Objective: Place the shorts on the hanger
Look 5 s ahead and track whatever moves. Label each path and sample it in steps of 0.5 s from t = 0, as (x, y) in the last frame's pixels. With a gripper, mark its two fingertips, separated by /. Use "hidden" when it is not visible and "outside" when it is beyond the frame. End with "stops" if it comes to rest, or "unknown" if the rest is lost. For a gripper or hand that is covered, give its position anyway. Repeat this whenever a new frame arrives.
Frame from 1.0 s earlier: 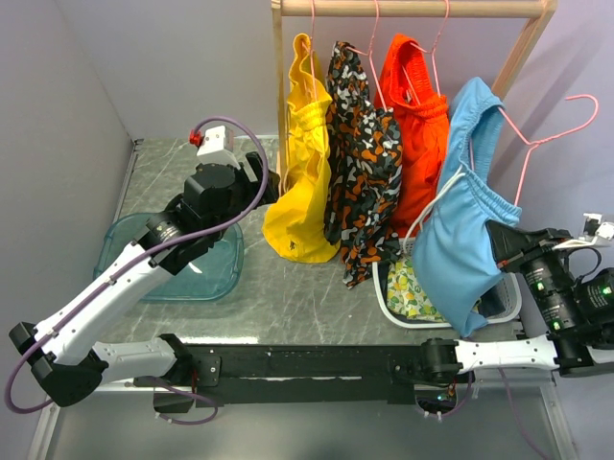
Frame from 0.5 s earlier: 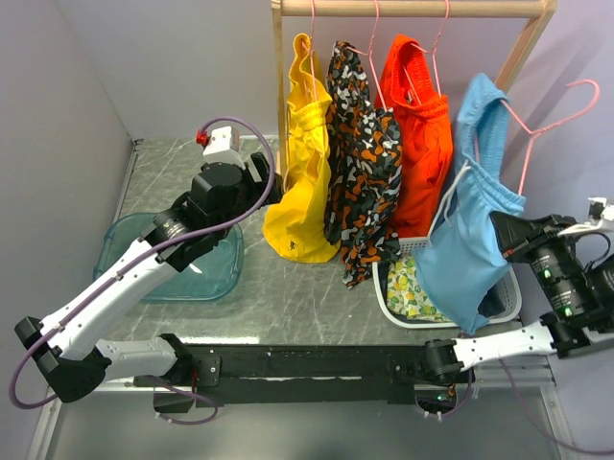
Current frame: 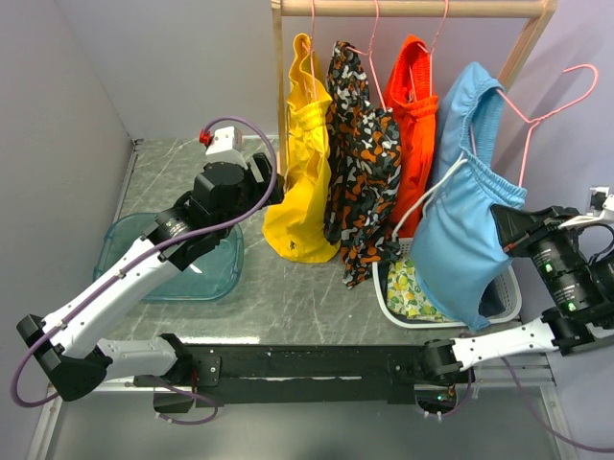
light blue shorts: (465, 202) (462, 202) (464, 199) (460, 191) (451, 188) (448, 162) (446, 170) (447, 174) (447, 172) (447, 172) (452, 164)
pink wire hanger: (518, 130) (502, 126) (493, 114) (495, 98) (476, 75) (474, 51) (473, 61) stops
robot's left gripper: (251, 183)/(282, 179) (255, 183)/(286, 179) (256, 184)/(287, 179) (257, 193)/(287, 192) (253, 210)/(282, 214) (255, 202)/(285, 208) (249, 200)/(280, 206) (248, 200)/(280, 206) (251, 203)/(282, 210) (255, 212)/(286, 220) (254, 221)/(287, 226)
robot's right gripper: (492, 203)/(495, 203) (476, 202)/(480, 203) (470, 183)/(474, 184) (475, 162)/(479, 163) (468, 139)/(471, 139) (468, 111)/(471, 111) (466, 117)/(469, 117) (454, 117)/(485, 124) (461, 167)/(494, 182) (423, 237)/(447, 254) (437, 231)/(437, 231)

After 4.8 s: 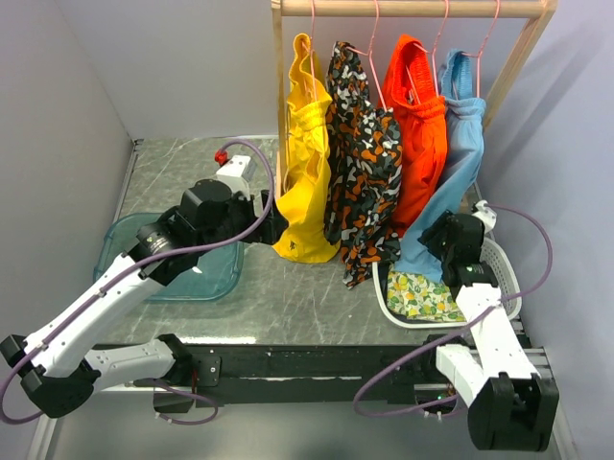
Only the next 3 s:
light blue shorts: (447, 172) (457, 155) (462, 143) stops
robot's left gripper: (255, 216)/(287, 223) (253, 222)/(287, 224) (252, 223)/(286, 224) (253, 228)/(286, 228) (256, 237)/(288, 236) (253, 256)/(283, 252) (248, 256)/(278, 251)
robot's right gripper: (425, 232)/(442, 245) (451, 198)/(451, 198) (461, 180)/(461, 180) (449, 179)/(459, 189) (429, 209)/(450, 228) (363, 260)/(387, 267) (332, 272)/(360, 271)

